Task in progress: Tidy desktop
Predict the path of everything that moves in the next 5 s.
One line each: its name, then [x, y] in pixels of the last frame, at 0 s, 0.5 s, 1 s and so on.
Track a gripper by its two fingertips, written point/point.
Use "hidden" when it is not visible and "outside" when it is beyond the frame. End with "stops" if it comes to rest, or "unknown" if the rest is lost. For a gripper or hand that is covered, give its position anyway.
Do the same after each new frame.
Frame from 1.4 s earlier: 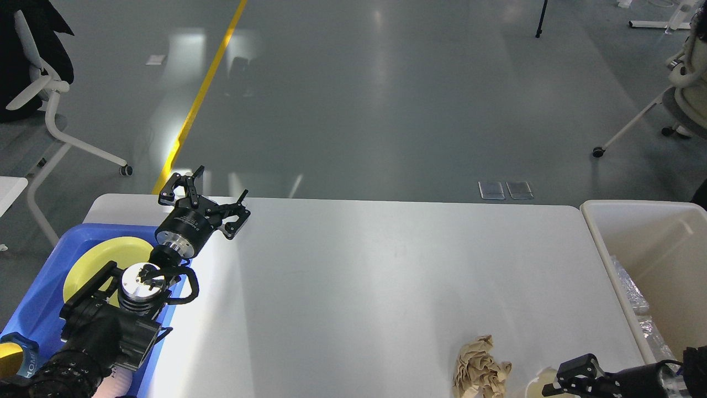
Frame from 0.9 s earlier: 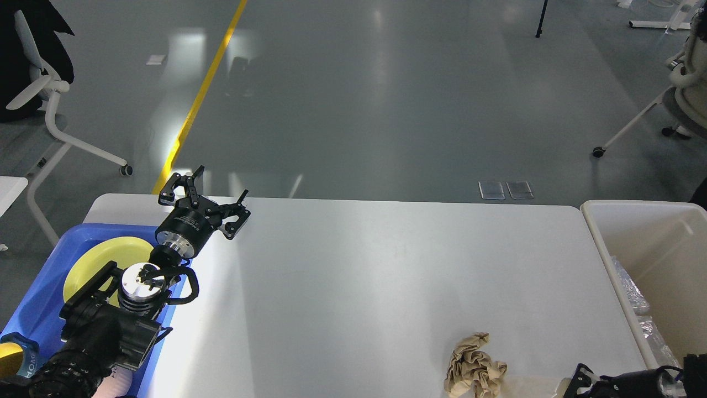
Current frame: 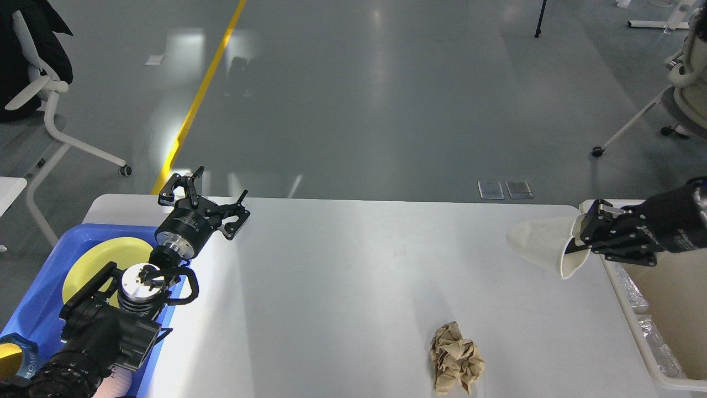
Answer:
white paper cup: [548, 243] [500, 188] [473, 187] [560, 219] [666, 265] [668, 297] [668, 313] [667, 323] stops
robot's right gripper: [553, 234]/[553, 234] [528, 181]/[528, 181] [490, 182]/[490, 182] [630, 213]/[630, 213] [700, 269]/[700, 269] [695, 260]/outside [587, 142]/[624, 172] [452, 171]/[503, 185] [474, 261]/[522, 276] [445, 325]/[491, 344] [435, 341]/[477, 360]

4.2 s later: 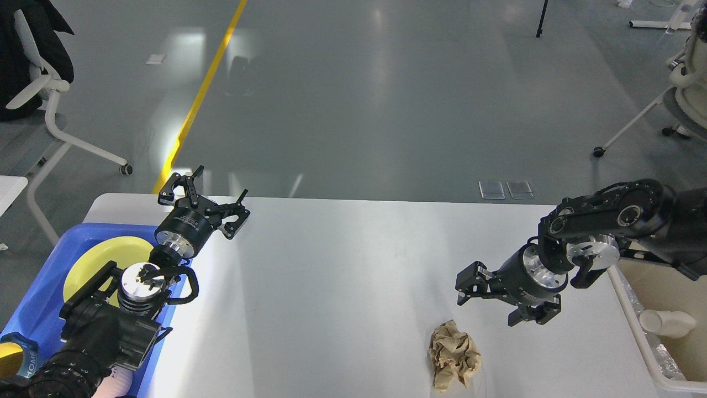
crumpled brown paper: [455, 355] [455, 358] [447, 352] [443, 320] [474, 246] [536, 166] [682, 211] [671, 259] [659, 306] [648, 327] [647, 327]
robot's right gripper: [461, 300]/[507, 319] [439, 334]/[483, 353] [435, 349]/[442, 352] [436, 339]/[436, 339] [497, 255]/[497, 255] [528, 159]/[528, 159] [702, 226]/[702, 226] outside [700, 248]/outside [665, 174]/[702, 207] [522, 155]/[561, 179]

